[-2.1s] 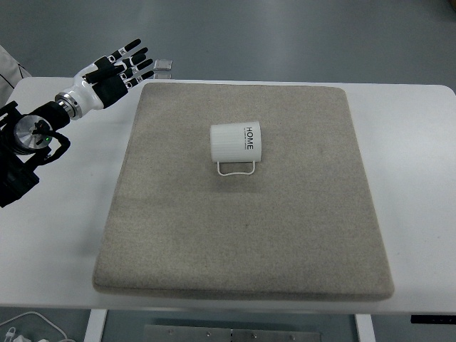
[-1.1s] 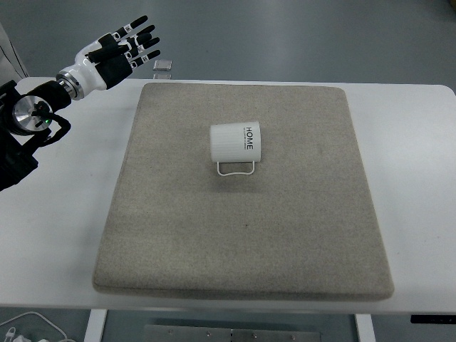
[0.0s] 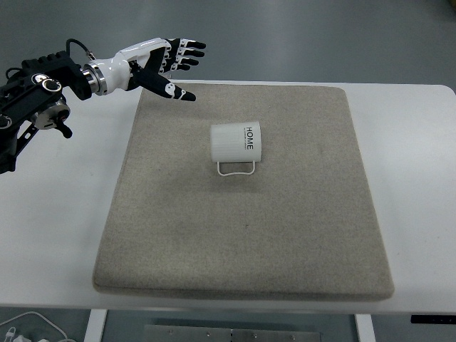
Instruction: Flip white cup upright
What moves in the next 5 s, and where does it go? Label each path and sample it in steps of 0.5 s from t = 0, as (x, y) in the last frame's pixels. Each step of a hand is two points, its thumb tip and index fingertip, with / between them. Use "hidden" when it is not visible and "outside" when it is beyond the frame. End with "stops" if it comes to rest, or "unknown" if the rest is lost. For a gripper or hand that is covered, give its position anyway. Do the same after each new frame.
white HOME mug: (236, 144) (236, 144) (236, 144) (236, 144) (235, 145) (233, 145) (232, 145) (233, 144) (237, 136) (244, 114) (245, 102)
black and white robot hand: (195, 98)/(205, 46) (205, 117)/(222, 67) (214, 135)/(239, 88) (224, 153)/(255, 108) (230, 162)/(260, 117) (234, 165)/(263, 120) (235, 165)/(263, 120) (236, 165)/(262, 124) (239, 157)/(262, 115) (249, 137)/(264, 89) (250, 125)/(258, 72)

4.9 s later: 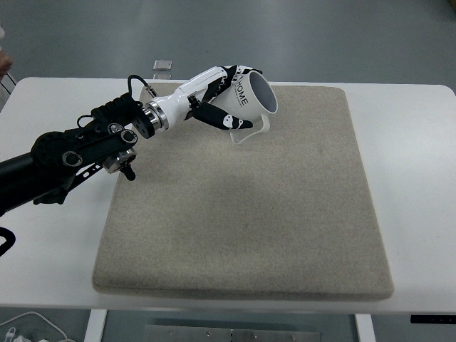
white HOME mug: (247, 100) (238, 105) (231, 113) (224, 121) (224, 128) (224, 130) (224, 132) (221, 142) (213, 154) stops
black and white robot hand: (252, 125)/(261, 72) (244, 122)/(245, 73) (236, 127)/(237, 80) (227, 133)/(231, 89) (228, 141)/(233, 96) (229, 143)/(233, 98) (229, 145)/(233, 101) (229, 145)/(233, 97) (227, 136)/(231, 87) (203, 101)/(204, 63) (168, 82)/(179, 52)

